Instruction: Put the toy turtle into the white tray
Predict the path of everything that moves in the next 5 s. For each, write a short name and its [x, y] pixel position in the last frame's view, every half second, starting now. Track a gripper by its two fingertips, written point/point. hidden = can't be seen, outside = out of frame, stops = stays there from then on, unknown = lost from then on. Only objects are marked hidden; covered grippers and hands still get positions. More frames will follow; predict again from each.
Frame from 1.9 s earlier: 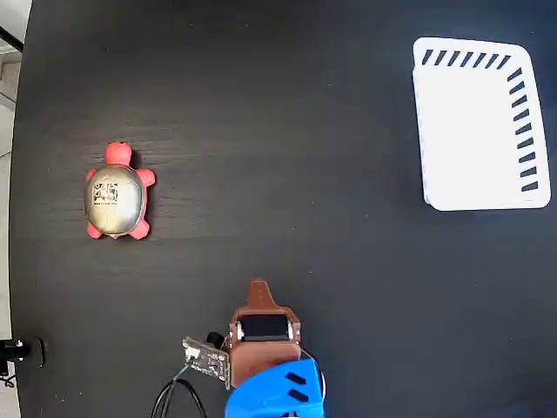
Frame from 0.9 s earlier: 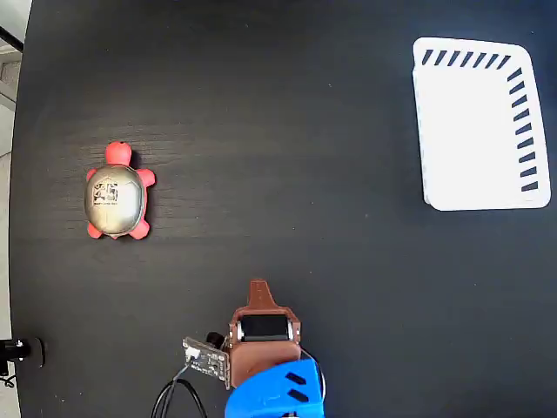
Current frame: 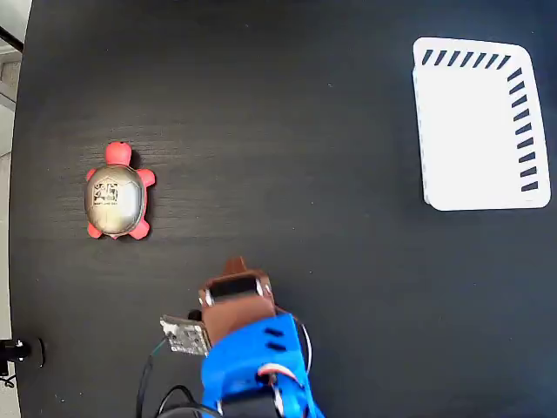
red toy turtle with gold shell: [117, 194] [117, 194] [117, 194] [117, 194] [117, 194] [117, 194] [118, 194] [119, 193] [118, 187] [124, 179] [224, 146]
brown gripper on blue arm: [234, 258]/[237, 266] [166, 245]/[173, 252] [134, 204]/[162, 225] [105, 188]/[152, 213] [85, 190]/[146, 213] [86, 192]/[150, 209] [90, 193]/[148, 206] [92, 193]/[145, 204] [91, 185]/[145, 198] [96, 173]/[151, 191] [202, 127]/[241, 169]

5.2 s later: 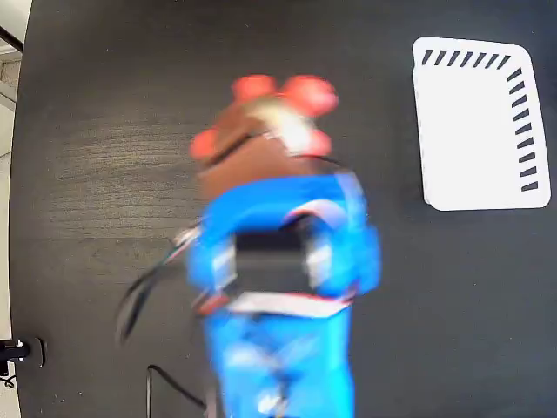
red toy turtle with gold shell: [264, 133] [397, 128] [457, 117] [477, 117] [479, 120] [478, 115] [475, 113] [474, 118] stops
brown gripper on blue arm: [245, 109]/[278, 160] [396, 99]/[399, 158] [466, 89]/[449, 142] [492, 95]/[464, 138] [494, 98]/[466, 141] [506, 97]/[467, 142] [509, 99]/[467, 142] [475, 102]/[445, 136] [341, 96]/[337, 124] [193, 176]/[198, 187] [222, 223]/[225, 232]

